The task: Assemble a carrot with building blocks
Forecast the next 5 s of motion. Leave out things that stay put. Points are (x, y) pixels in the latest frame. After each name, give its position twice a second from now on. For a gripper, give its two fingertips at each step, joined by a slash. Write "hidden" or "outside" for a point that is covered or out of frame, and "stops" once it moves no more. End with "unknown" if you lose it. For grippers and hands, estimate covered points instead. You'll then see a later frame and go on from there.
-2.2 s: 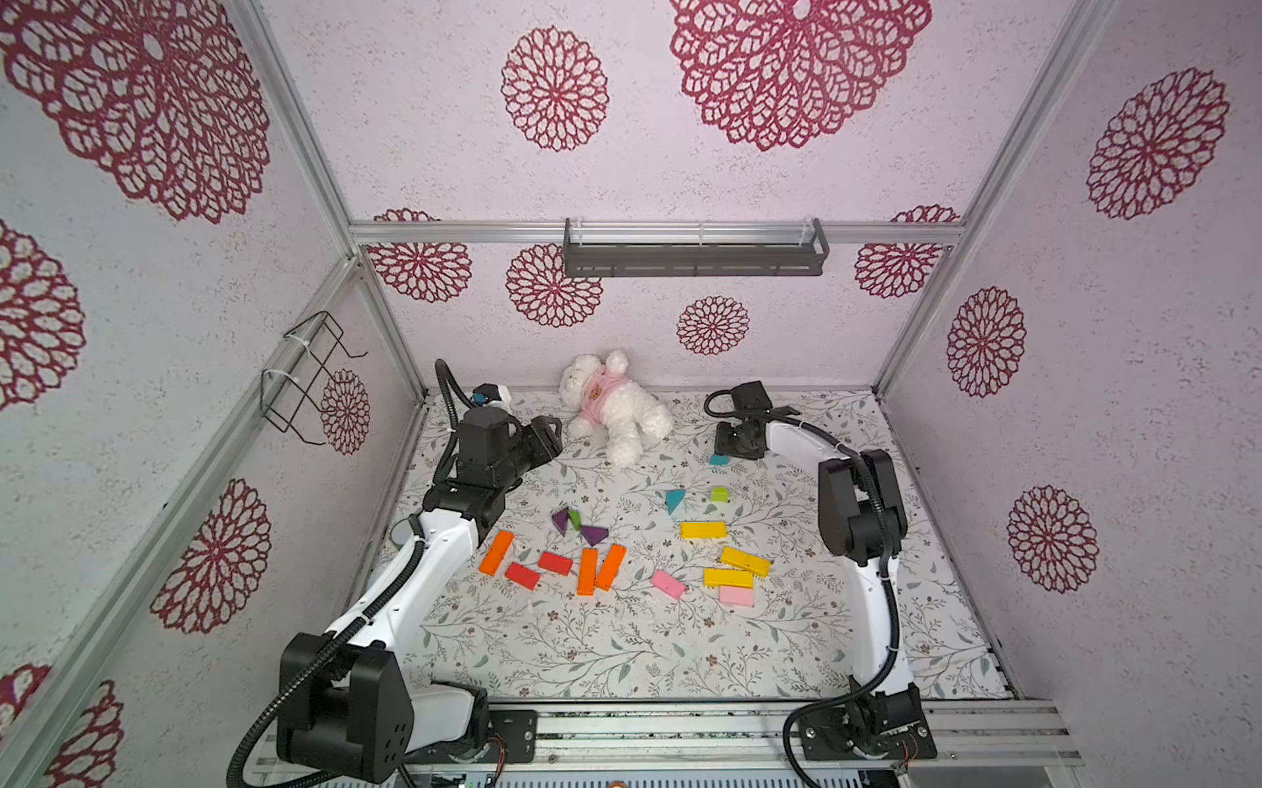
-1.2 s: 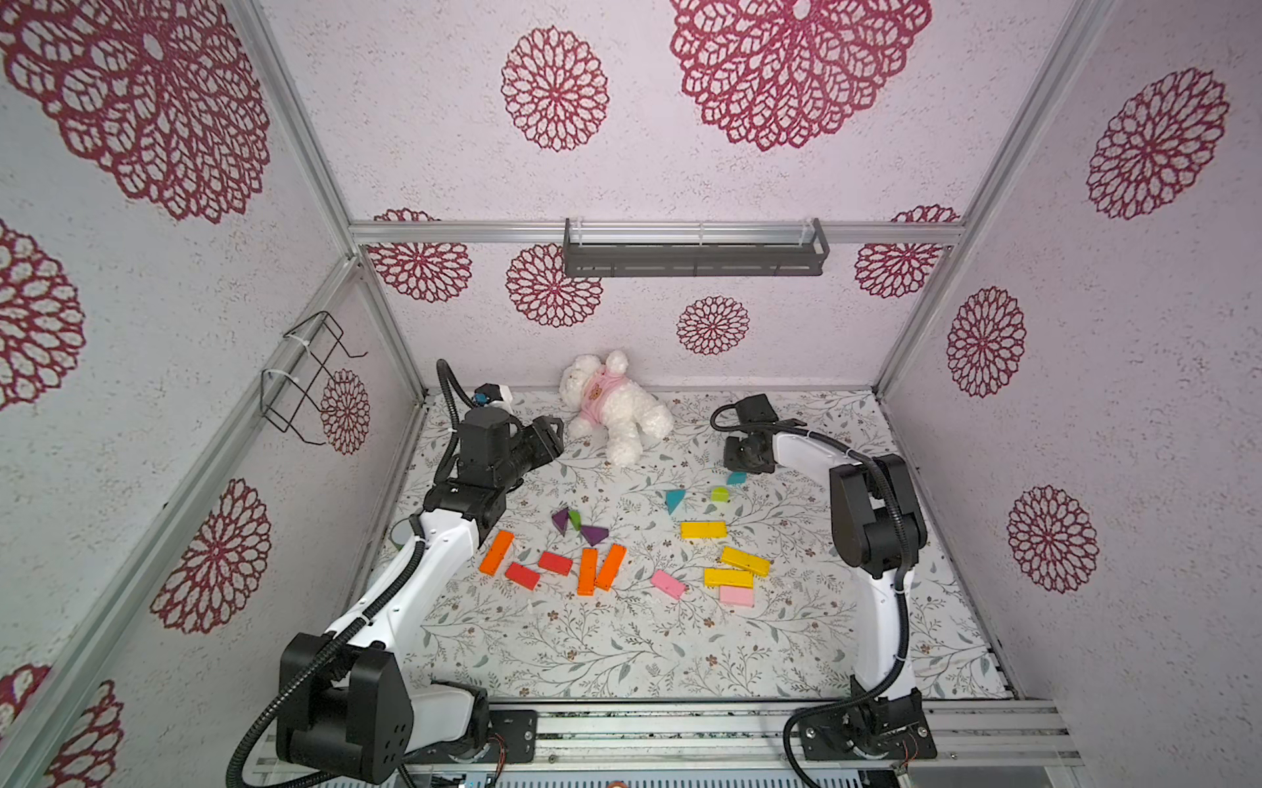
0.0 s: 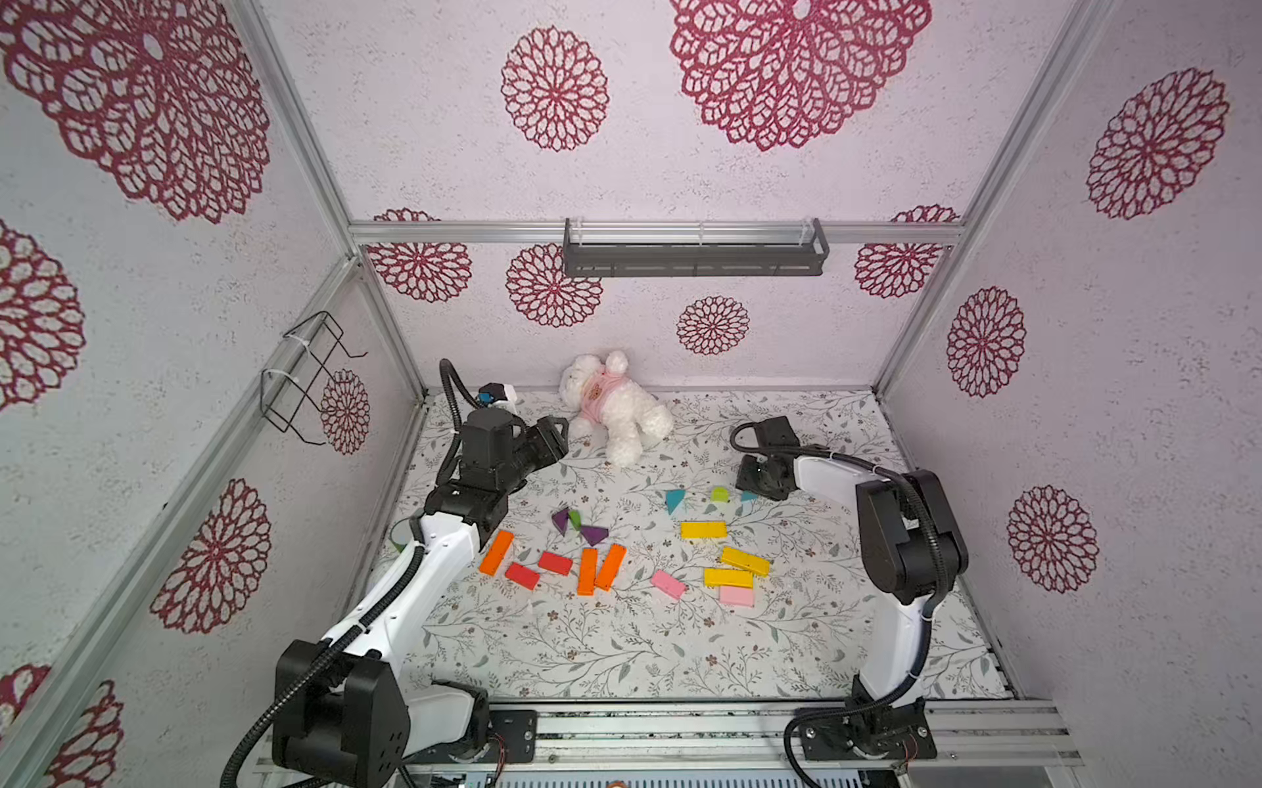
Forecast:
robot's right gripper: (740, 479)/(760, 486) (741, 487)/(757, 493) (739, 487)/(758, 495) (726, 486)/(745, 496) (728, 475)/(750, 485) (647, 489)/(679, 485) (662, 495)/(693, 483) (671, 502)/(701, 489) (690, 497)/(720, 484) stops

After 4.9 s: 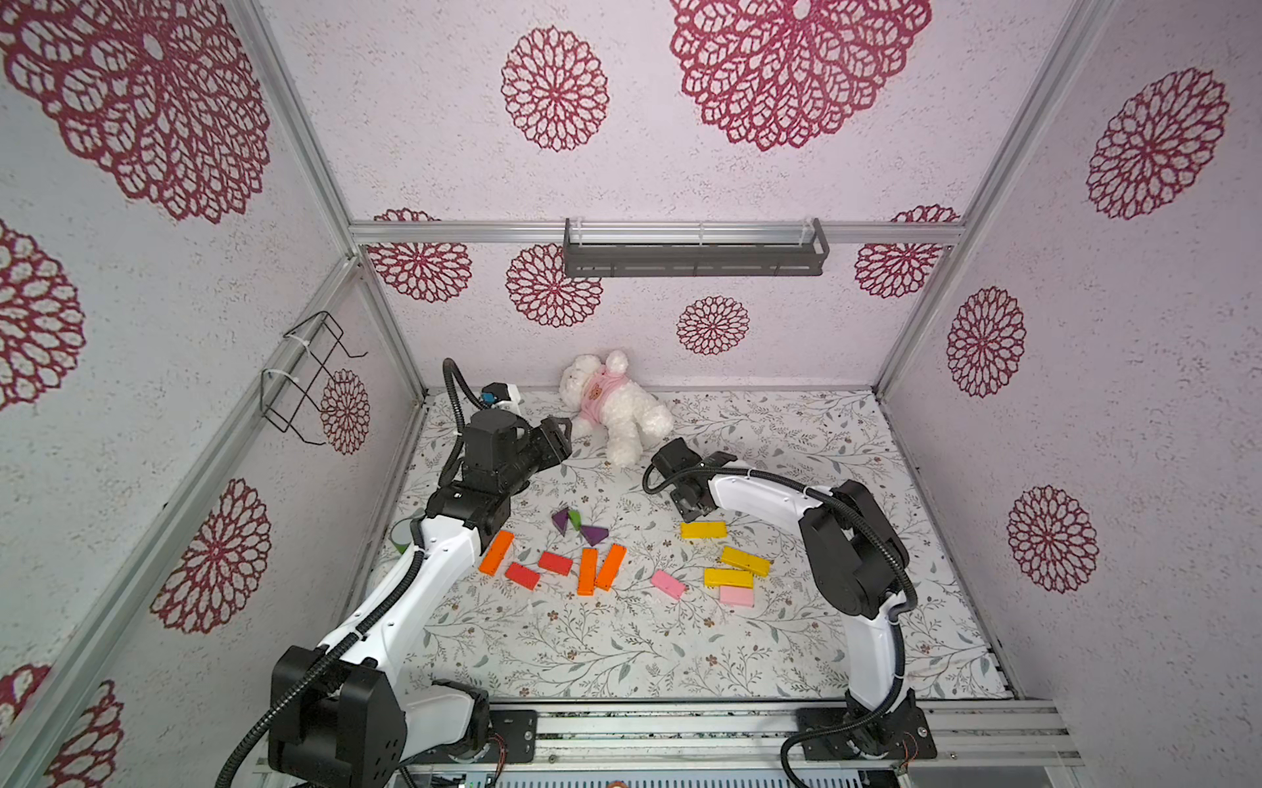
robot's right gripper: (695, 503)/(727, 486) (699, 502)/(731, 484) (705, 499)/(737, 482) (707, 495)/(740, 478) (700, 510)/(742, 499) (681, 534)/(726, 530) (688, 523)/(729, 526) (701, 515)/(742, 517) stops

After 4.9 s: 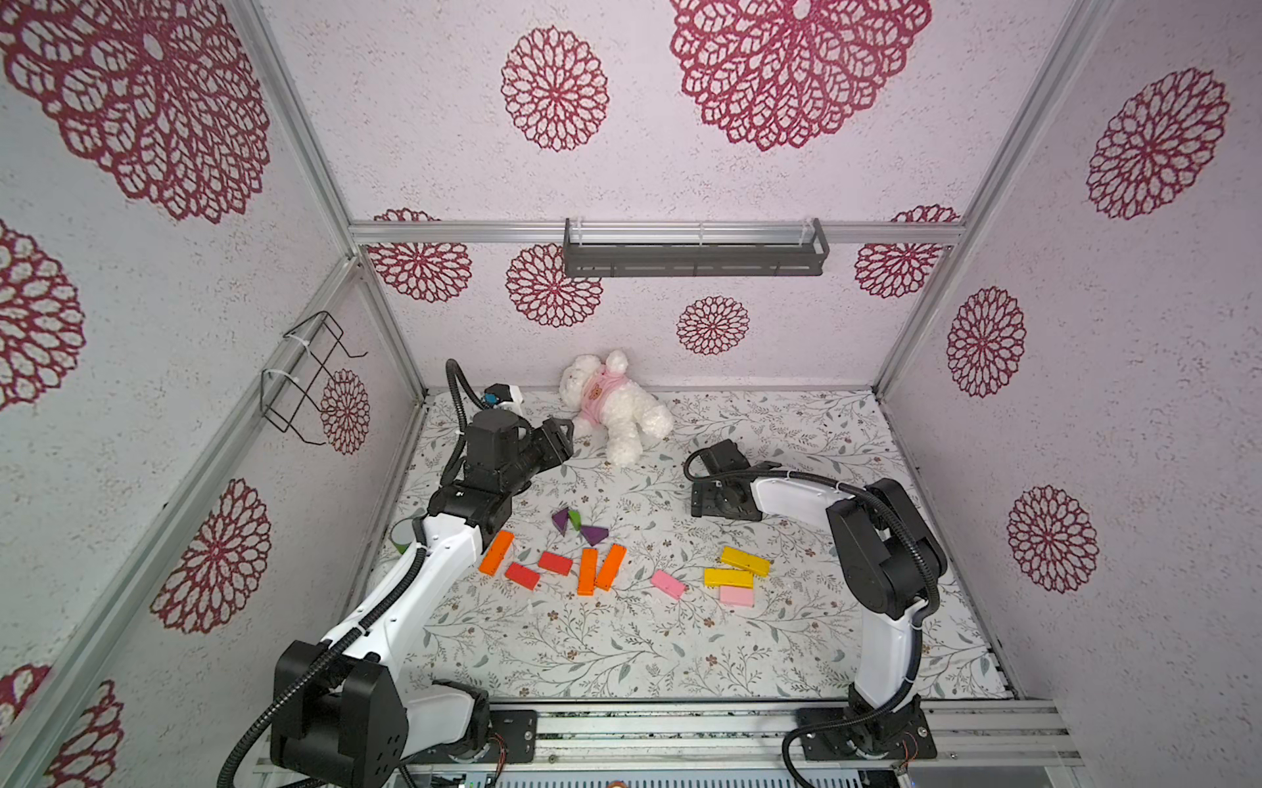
yellow rectangular block: (745, 561) (745, 561) (745, 561) (745, 561) (745, 561) (745, 561) (745, 561) (732, 557) (716, 552) (699, 547) (696, 546)
robot's right gripper: (699, 505)/(741, 508) (705, 492)/(751, 496) (717, 525)/(757, 526) (709, 514)/(745, 514) (706, 511)/(742, 510) (705, 511)/(744, 509) (731, 527)/(781, 536) (732, 567)/(779, 583) (720, 554)/(766, 568) (716, 549)/(763, 561) (681, 548)/(724, 548)

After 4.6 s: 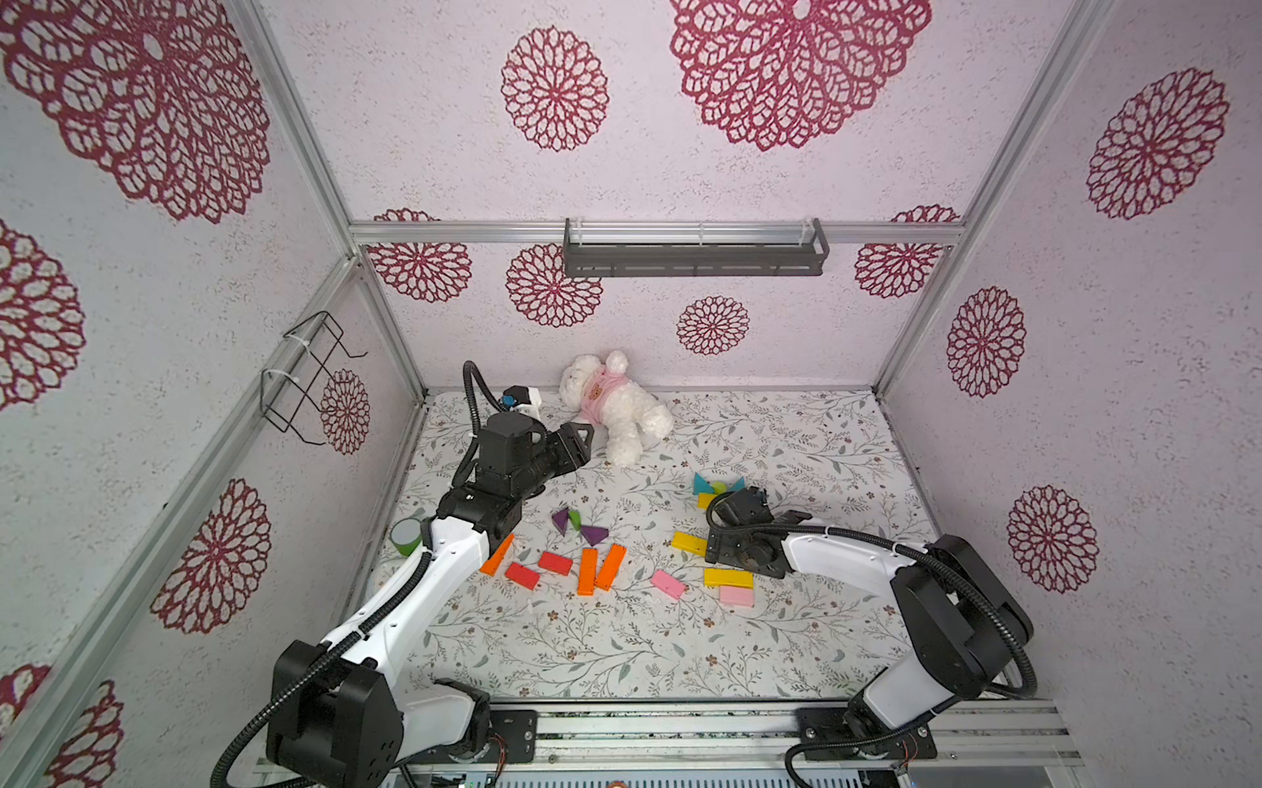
yellow rectangular block: (696, 546) (696, 546) (702, 545) (720, 539) (720, 533) (720, 529) (720, 518) stops
robot's right gripper: (713, 550)/(761, 560) (677, 548)/(719, 546) (692, 540)/(731, 527) (717, 548)/(759, 533) (733, 546)/(776, 534) (723, 541)/(768, 529) (723, 530)/(767, 518) (731, 534)/(775, 523) (731, 527)/(774, 517) (729, 524)/(771, 513) (710, 520)/(753, 517)

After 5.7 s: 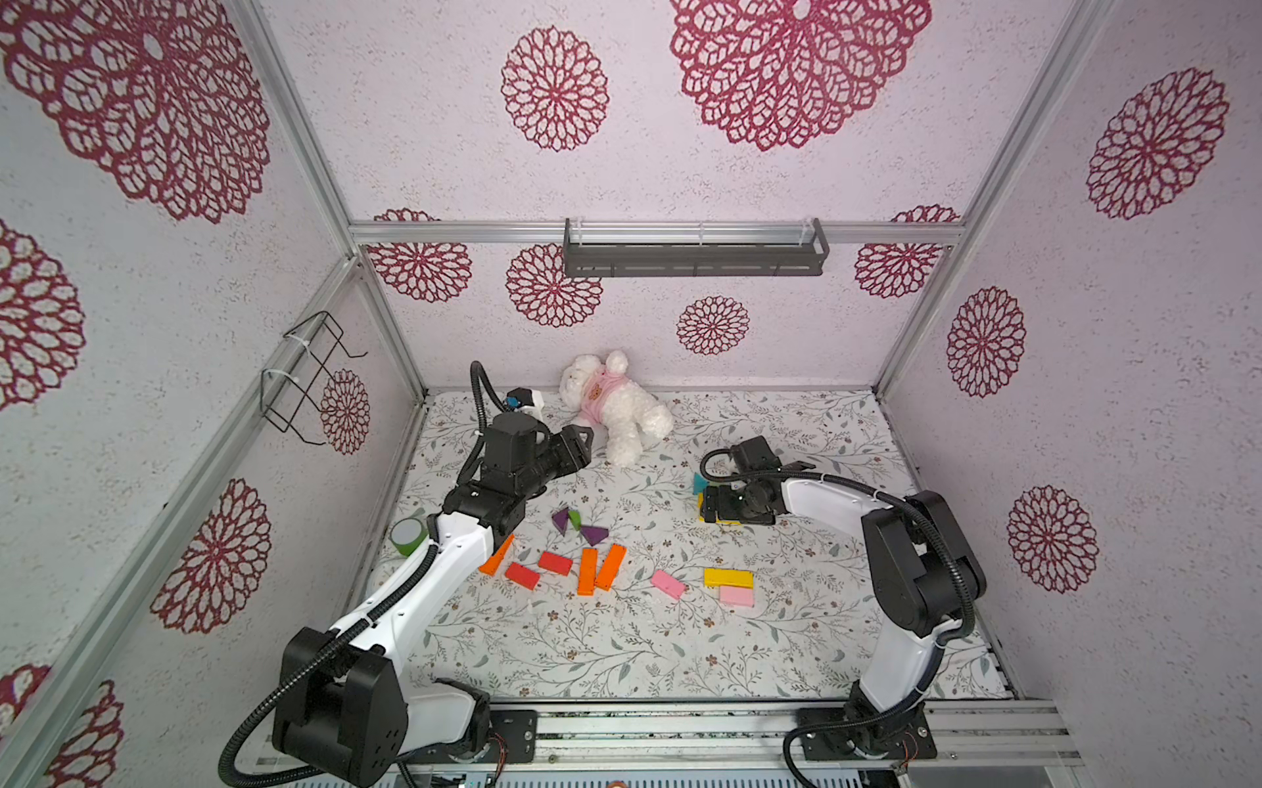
yellow rectangular block: (728, 577) (728, 577) (728, 577) (728, 577) (728, 573) (732, 564) (735, 555) (735, 547) (728, 539) (721, 532) (718, 529)
robot's right gripper: (702, 512)/(743, 515) (704, 512)/(746, 514) (715, 561)/(765, 565) (712, 586)/(760, 587) (717, 585)/(756, 584) (720, 567)/(756, 562) (749, 578)/(785, 576) (747, 558)/(780, 556) (726, 547)/(756, 544) (714, 543)/(744, 539) (712, 538)/(743, 536)

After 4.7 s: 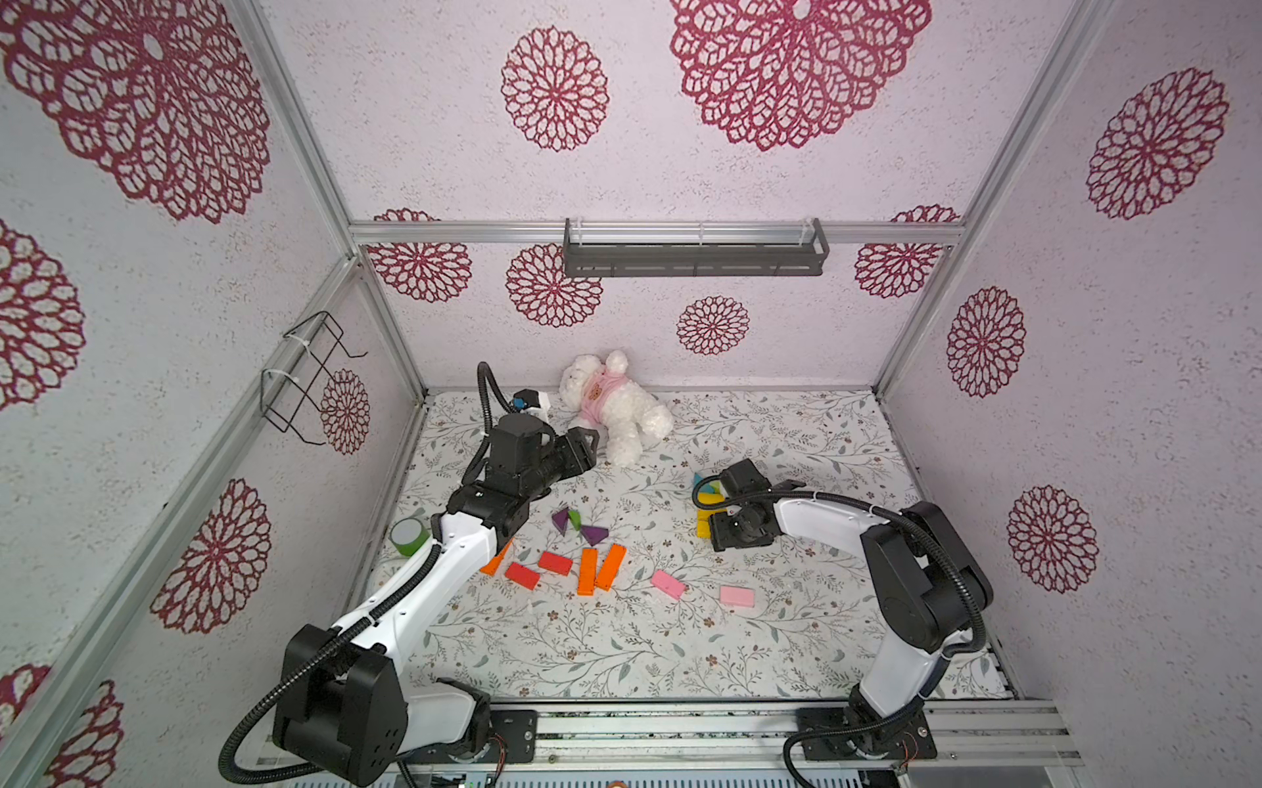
pink rectangular block: (735, 595) (735, 595) (735, 595) (735, 595) hidden hidden (747, 587) hidden (720, 558) hidden hidden
robot's right gripper: (713, 541)/(743, 537) (713, 538)/(745, 536) (717, 538)/(749, 535) (717, 532)/(753, 530) (724, 605)/(768, 593) (732, 610)/(770, 601) (729, 581)/(756, 575) (732, 580)/(747, 577) (708, 547)/(721, 543) (701, 555)/(723, 547) (719, 571)/(745, 564)

